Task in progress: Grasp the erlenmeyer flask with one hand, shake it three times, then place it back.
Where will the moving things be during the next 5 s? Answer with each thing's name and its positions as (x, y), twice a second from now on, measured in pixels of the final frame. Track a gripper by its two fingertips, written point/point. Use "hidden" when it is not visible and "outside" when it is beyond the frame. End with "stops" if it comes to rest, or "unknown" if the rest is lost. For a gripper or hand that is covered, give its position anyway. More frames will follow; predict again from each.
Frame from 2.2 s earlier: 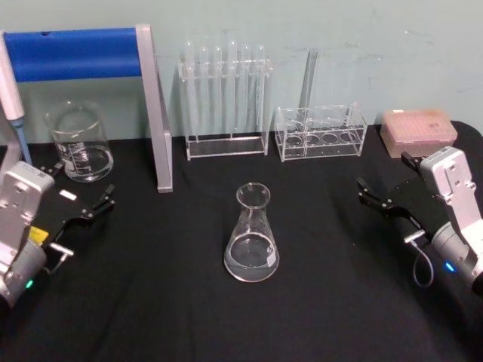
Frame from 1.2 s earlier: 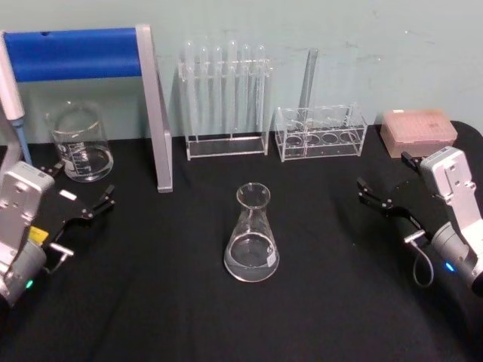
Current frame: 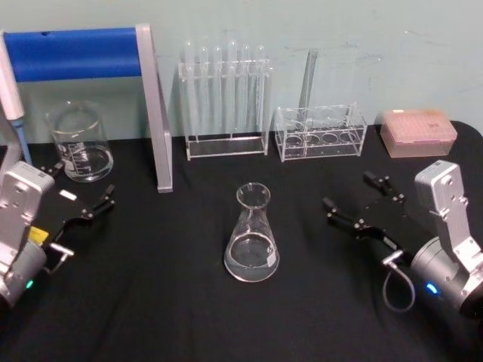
glass erlenmeyer flask: (252, 236) (252, 236) (252, 236) (252, 236) (252, 236) (252, 236) (253, 235) (255, 228) (257, 215) (263, 188) (252, 196)
robot's right gripper: (328, 201)/(367, 176) (279, 226)/(314, 198) (256, 233)/(290, 201) (240, 224)/(274, 192) (234, 214)/(268, 183) (233, 214)/(267, 183) (237, 209)/(262, 186) (242, 205)/(258, 190) (248, 185)/(264, 171) (256, 155)/(274, 141) (252, 158)/(270, 145)

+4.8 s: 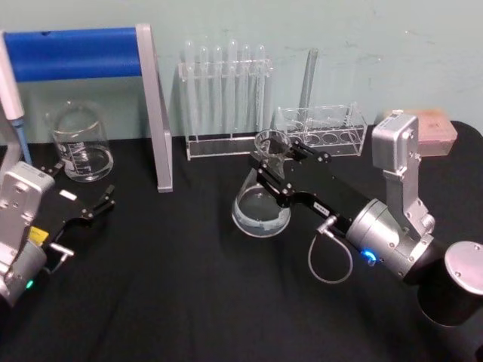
glass erlenmeyer flask: (263, 188) (230, 213) (194, 241) (202, 232) (261, 184) (305, 160) (302, 164) (261, 188) (217, 220) (224, 216) (265, 185)
robot's right gripper: (256, 154)/(274, 141) (222, 179)/(239, 163) (174, 214)/(190, 193) (189, 198)/(205, 180) (253, 148)/(272, 135) (301, 125)/(321, 116) (304, 127)/(324, 117) (245, 156)/(264, 143) (196, 192)/(213, 175) (200, 190)/(217, 173) (254, 150)/(273, 138)

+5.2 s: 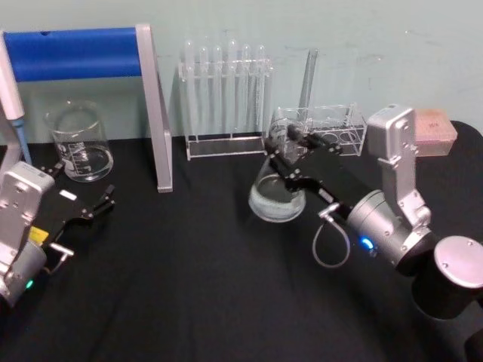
glass erlenmeyer flask: (279, 174) (313, 156) (275, 176) (238, 195) (205, 222) (199, 229) (235, 197) (279, 169) (314, 150) (294, 162) (266, 180)
robot's right gripper: (273, 140)/(292, 129) (310, 122)/(330, 113) (283, 131)/(303, 121) (225, 162)/(243, 148) (184, 196)/(201, 177) (178, 202)/(195, 182) (225, 161)/(243, 146) (277, 128)/(297, 117) (313, 114)/(334, 106) (292, 126)/(312, 116) (246, 152)/(264, 139)

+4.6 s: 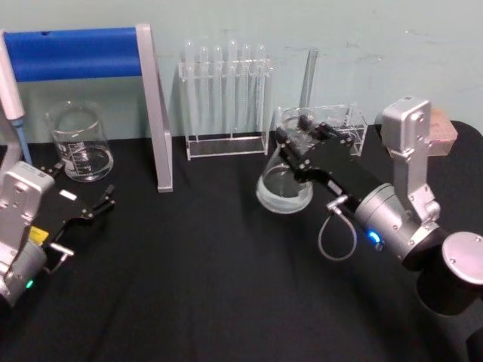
glass erlenmeyer flask: (288, 166) (260, 184) (248, 199) (248, 212) (247, 224) (245, 232) (245, 235) stops
robot's right gripper: (282, 131)/(302, 120) (241, 156)/(259, 142) (236, 166)/(254, 152) (236, 180)/(254, 167) (236, 193)/(253, 180) (233, 201)/(250, 188) (232, 204)/(249, 191) (233, 204)/(249, 191) (225, 209)/(257, 185) (223, 211)/(260, 183) (241, 221)/(276, 192)

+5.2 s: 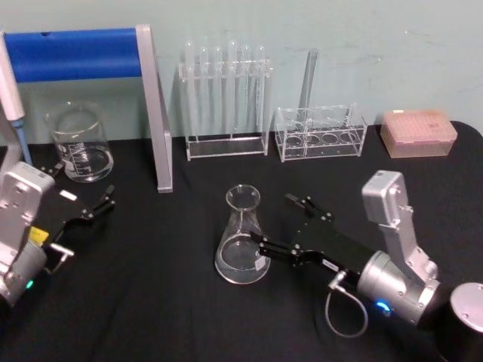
robot's right gripper: (255, 230)/(289, 198) (305, 196)/(345, 172) (323, 177)/(367, 156) stops

